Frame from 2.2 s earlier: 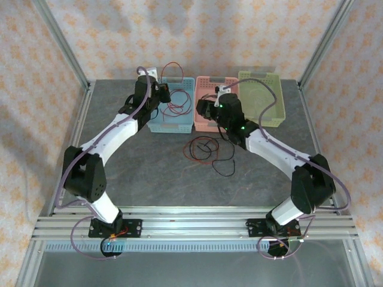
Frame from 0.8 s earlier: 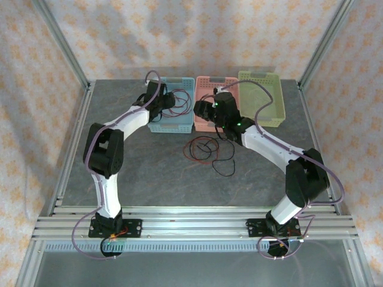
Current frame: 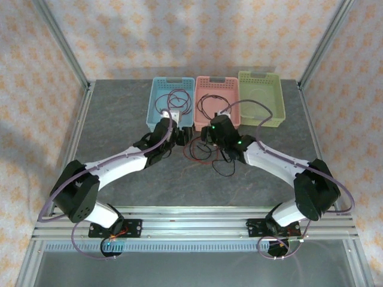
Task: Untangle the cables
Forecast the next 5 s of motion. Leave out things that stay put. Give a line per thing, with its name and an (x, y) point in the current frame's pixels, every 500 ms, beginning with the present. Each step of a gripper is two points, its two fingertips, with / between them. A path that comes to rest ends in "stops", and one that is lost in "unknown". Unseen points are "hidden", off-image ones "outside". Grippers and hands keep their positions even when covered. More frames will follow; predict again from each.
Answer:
black cable: (221, 157) (221, 157) (221, 157) (221, 157) (221, 157) (221, 157) (221, 157) (222, 157) (222, 157) (226, 155) (232, 145)
robot's left gripper: (177, 127)/(189, 128) (188, 149)/(199, 150) (189, 161)/(198, 161) (184, 161)/(193, 159) (185, 159)/(193, 157) (197, 147)/(206, 147) (186, 150)/(194, 149) (171, 149)/(179, 146) (170, 150)/(178, 148) (177, 148)/(186, 146) (194, 143)/(203, 142)
robot's right gripper: (205, 131)/(215, 132) (220, 152)/(227, 154) (216, 159)/(225, 161) (210, 162)/(219, 162) (213, 164)/(217, 164) (227, 148)/(227, 148) (221, 152)/(223, 152) (211, 163)/(220, 161) (216, 166)/(222, 165) (225, 153)/(225, 153) (237, 137)/(237, 137)

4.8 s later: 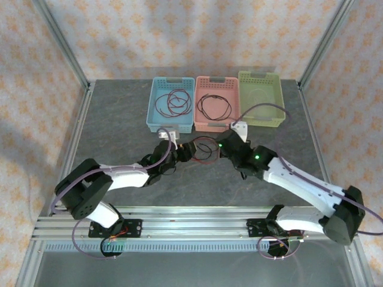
black cable: (232, 152) (232, 135) (232, 118) (227, 105) (215, 96) (213, 99) (212, 102) stops
robot's left gripper: (185, 145)/(194, 144) (202, 138)/(212, 138) (193, 120)/(203, 119) (182, 101)/(192, 98) (182, 94)/(192, 92) (185, 101)/(195, 99) (188, 107)/(198, 106) (183, 126)/(194, 127) (176, 147)/(186, 147) (183, 152)/(193, 152) (186, 152)/(195, 152)
robot's right gripper: (231, 142)/(231, 142) (237, 131)/(237, 131) (226, 110)/(226, 110) (216, 89)/(216, 89) (206, 87)/(206, 87) (205, 96)/(206, 96) (208, 98)/(214, 99) (210, 111)/(216, 111) (221, 143)/(226, 144) (216, 148)/(220, 150) (213, 142)/(219, 144)

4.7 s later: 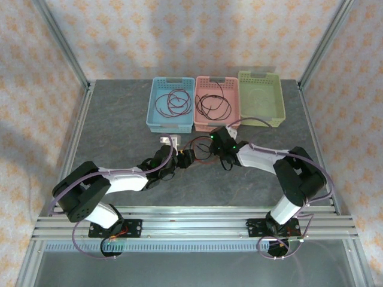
black cable: (203, 148) (203, 148) (204, 148) (206, 151) (210, 158) (211, 157) (210, 153) (213, 144) (215, 126) (215, 109) (214, 108)
red cable: (200, 150) (200, 150) (201, 150) (203, 154) (209, 163) stops
robot's left gripper: (184, 151)/(193, 151) (187, 151)/(197, 151) (188, 149)/(198, 149) (187, 150)/(196, 149) (185, 151)/(194, 150) (183, 147)/(192, 147) (194, 142)/(202, 144) (203, 143)/(203, 143) (204, 119)/(204, 119) (203, 97)/(203, 97) (206, 89)/(206, 89)
robot's right gripper: (214, 146)/(219, 148) (213, 140)/(219, 143) (215, 143)/(221, 145) (222, 149)/(222, 149) (228, 160)/(228, 160) (226, 151)/(226, 151) (223, 145)/(223, 145) (226, 143)/(226, 143) (233, 117)/(233, 117) (232, 96)/(232, 96) (227, 88)/(227, 88)

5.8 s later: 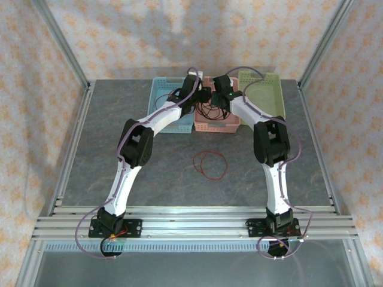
red cable: (210, 164) (210, 164) (210, 164) (210, 164) (210, 164) (210, 164) (210, 164) (212, 161) (213, 150) (209, 137) (195, 117)
robot's left gripper: (199, 90)/(207, 90) (190, 85)/(201, 85) (179, 106)/(191, 107) (179, 139)/(190, 139) (188, 151)/(198, 151) (188, 153)/(197, 152) (189, 152)/(198, 152) (188, 150)/(197, 149) (178, 138)/(188, 137) (168, 129)/(179, 128) (159, 121)/(171, 119)
robot's right gripper: (219, 100)/(220, 100) (219, 97)/(224, 98) (223, 110)/(229, 111) (233, 149)/(237, 150) (228, 160)/(233, 162) (225, 167)/(231, 168) (226, 167)/(228, 168) (229, 164)/(229, 164) (230, 151)/(230, 151) (225, 134)/(225, 134) (211, 116)/(211, 116)

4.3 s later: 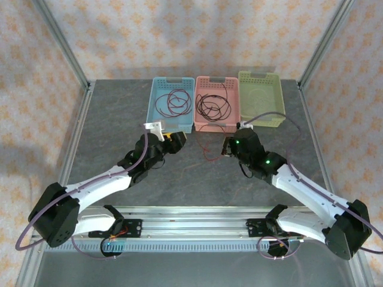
red cable: (211, 142) (202, 127) (184, 105) (171, 95) (172, 104) (172, 109) stops
robot's left gripper: (173, 134)/(183, 132) (163, 126)/(174, 124) (156, 112)/(167, 109) (147, 93)/(158, 89) (152, 101)/(162, 97) (159, 106)/(169, 103) (161, 120)/(174, 119) (142, 140)/(160, 136) (110, 133)/(130, 125) (104, 135)/(126, 128) (107, 136)/(128, 131)
robot's right gripper: (227, 140)/(227, 140) (218, 126)/(218, 126) (198, 100)/(198, 100) (181, 84)/(181, 84) (177, 100)/(179, 100) (177, 98)/(183, 99) (190, 98)/(204, 99) (215, 131)/(235, 135) (250, 130)/(270, 138) (263, 130)/(283, 139) (263, 132)/(284, 140)

